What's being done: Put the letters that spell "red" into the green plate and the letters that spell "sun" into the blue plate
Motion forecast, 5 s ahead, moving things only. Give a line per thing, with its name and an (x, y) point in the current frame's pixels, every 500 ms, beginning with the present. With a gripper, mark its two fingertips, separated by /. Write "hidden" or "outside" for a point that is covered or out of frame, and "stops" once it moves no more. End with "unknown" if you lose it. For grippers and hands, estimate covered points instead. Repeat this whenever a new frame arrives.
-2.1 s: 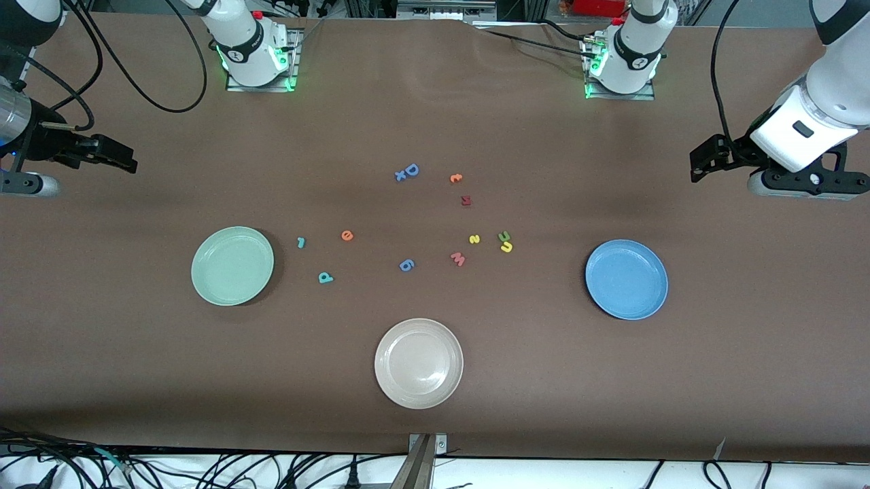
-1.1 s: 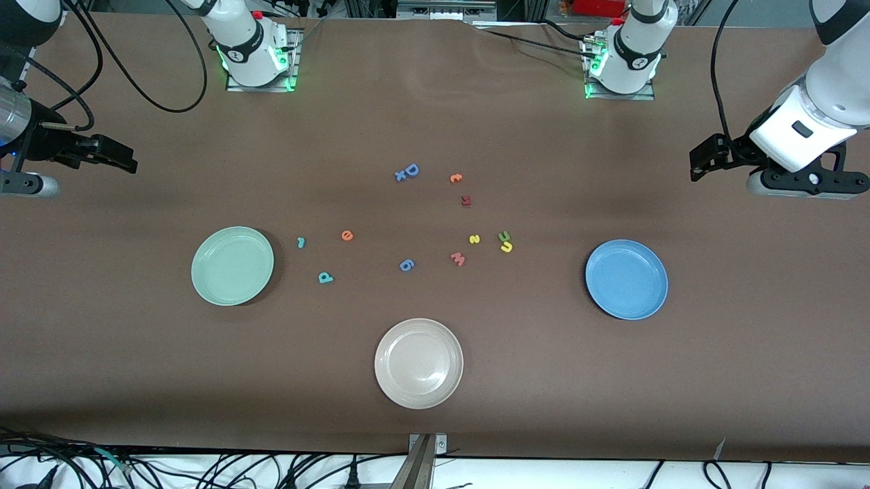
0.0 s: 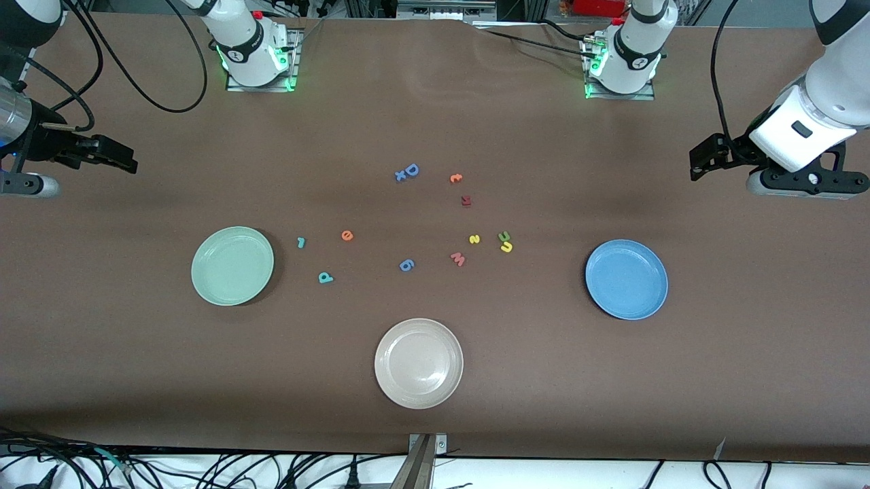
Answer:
robot's right gripper: (82, 164)/(134, 169) (82, 164)/(134, 169) (82, 164)/(134, 169) (82, 164)/(134, 169) (82, 164)/(134, 169) (82, 164)/(134, 169) (82, 164)/(134, 169) (82, 164)/(134, 169) (82, 164)/(134, 169) (85, 165)/(136, 169) (116, 189)/(163, 191)

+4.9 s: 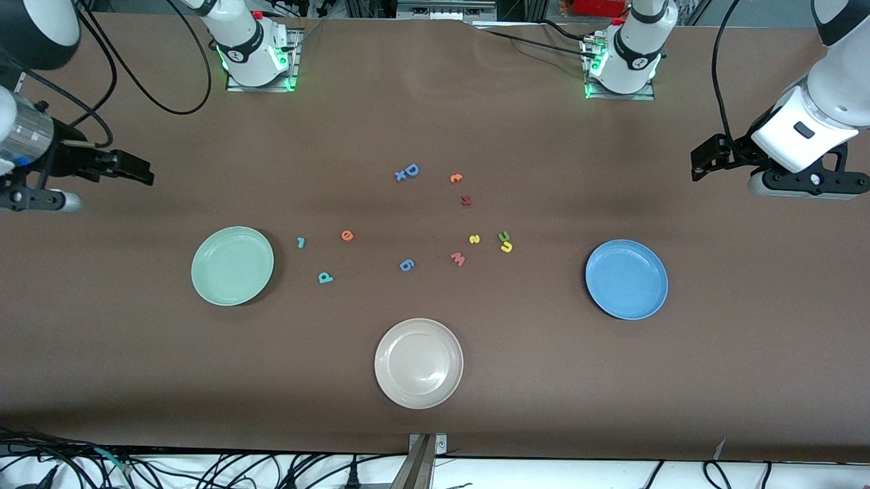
robot's left gripper: (695, 175)/(750, 178) (688, 176)/(742, 180) (630, 194)/(680, 198) (543, 231)/(586, 226) (501, 245)/(537, 237) (495, 242)/(528, 233) (491, 237)/(518, 230) (494, 239)/(510, 234) (498, 238)/(507, 236) (512, 234)/(521, 231) (577, 261)/(587, 260)
robot's right gripper: (102, 178)/(150, 181) (166, 225)/(209, 226) (230, 247)/(270, 252) (267, 257)/(302, 268) (276, 252)/(308, 263) (284, 238)/(315, 249) (287, 233)/(316, 243) (297, 237)/(307, 241) (299, 238)/(305, 240) (287, 245)/(294, 247) (238, 258)/(245, 259)

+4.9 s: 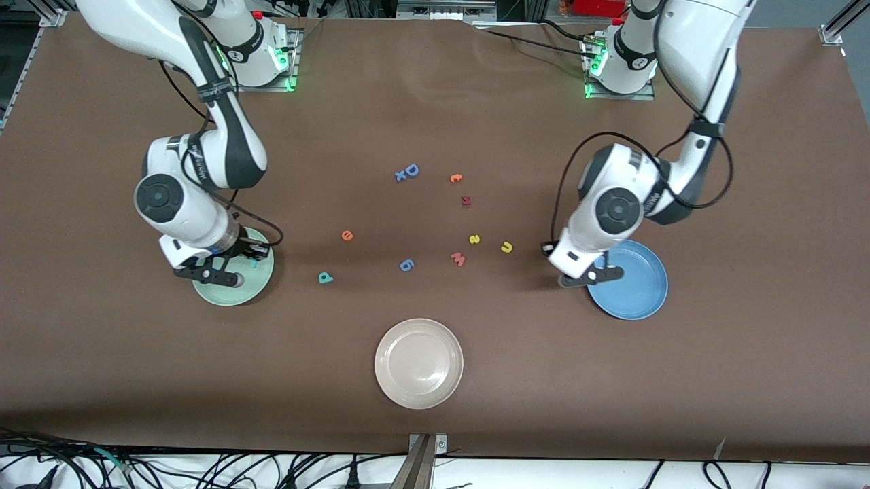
robot's left gripper: (556, 252)/(566, 251) (614, 273)/(625, 273) (612, 279)/(636, 279) (570, 274)/(607, 275) (500, 254)/(536, 249) (491, 257)/(524, 250) (492, 256)/(523, 249) (496, 254)/(517, 249) (497, 252)/(518, 248) (500, 251)/(511, 248) (505, 250)/(515, 248)
robot's right gripper: (251, 256)/(259, 257) (217, 259)/(236, 262) (226, 263)/(263, 271) (270, 273)/(305, 283) (296, 275)/(328, 288) (306, 276)/(338, 288) (309, 277)/(338, 287) (319, 279)/(336, 285) (322, 279)/(335, 284) (316, 278)/(329, 283) (275, 283)/(290, 287)

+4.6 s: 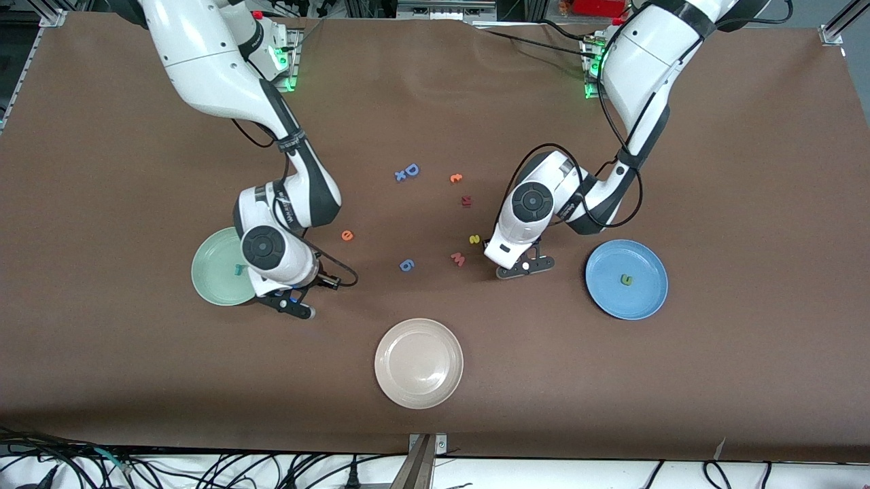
robot's left gripper: (500, 251)/(511, 248) (507, 250)/(518, 248) (558, 265)/(570, 265) (608, 277)/(621, 279) (601, 274)/(620, 277) (556, 267)/(594, 272) (480, 240)/(518, 241) (458, 244)/(493, 242) (458, 237)/(491, 235) (460, 237)/(488, 235) (468, 238)/(478, 237)
robot's right gripper: (313, 278)/(326, 283) (270, 282)/(285, 286) (231, 273)/(246, 275) (232, 262)/(247, 264) (230, 251)/(247, 253) (225, 250)/(260, 256) (279, 248)/(313, 259) (308, 247)/(340, 259) (326, 241)/(357, 253) stops

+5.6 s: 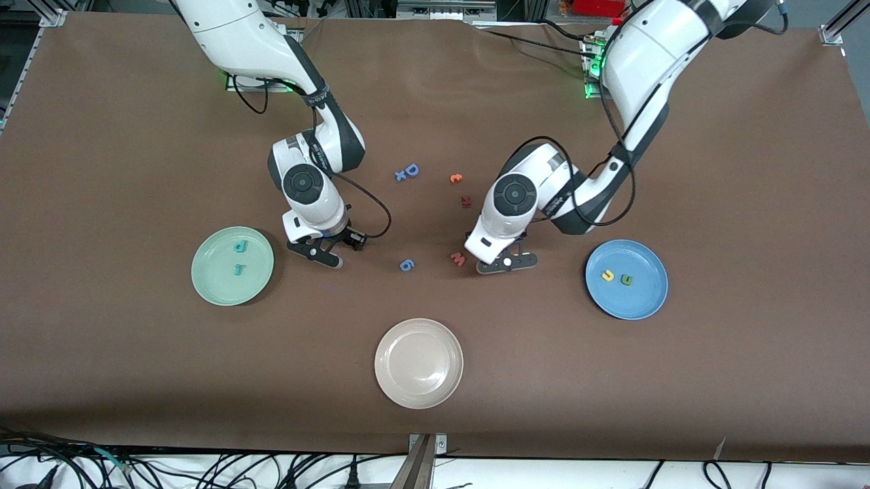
robot's left gripper: (486, 244)/(496, 242) (553, 259)/(564, 259) (628, 270)/(639, 272) (626, 261)/(636, 263) (622, 261)/(651, 265) (627, 248)/(672, 254) (662, 227)/(716, 231) (686, 221)/(741, 220) (684, 200)/(737, 198) (681, 180)/(734, 178) (677, 178)/(729, 177)
robot's right gripper: (336, 240)/(355, 247) (339, 240)/(352, 245) (341, 241)/(350, 244) (341, 241)/(350, 244) (341, 238)/(347, 240) (343, 237)/(349, 240) (353, 221)/(371, 230) (350, 210)/(370, 220) stops

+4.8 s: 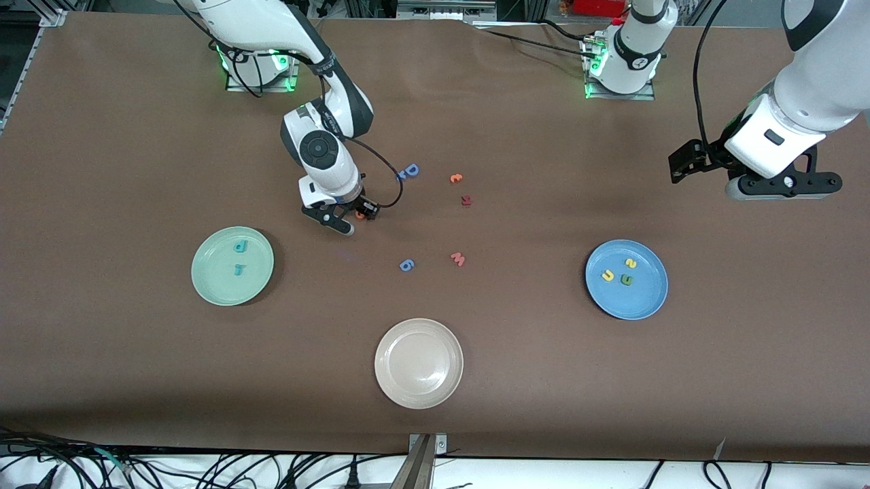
orange letter e: (360, 213) (360, 213) (360, 213) (359, 214) (358, 214) (347, 221) (307, 238) (269, 253) (256, 259) (249, 262) (249, 262)
robot's left gripper: (674, 178)/(727, 176) (679, 176)/(732, 175) (684, 176)/(737, 174) (692, 177)/(744, 174) (691, 177)/(744, 174) (691, 177)/(744, 174) (697, 176)/(750, 176) (713, 176)/(765, 178) (714, 177)/(767, 181) stops
robot's right gripper: (350, 208)/(369, 217) (358, 209)/(367, 214) (358, 210)/(367, 214) (358, 210)/(367, 214) (356, 211)/(365, 215) (350, 215)/(359, 218) (304, 234)/(314, 237) (245, 248)/(256, 250) (217, 248)/(244, 253) (206, 242)/(245, 249) (189, 226)/(232, 233)

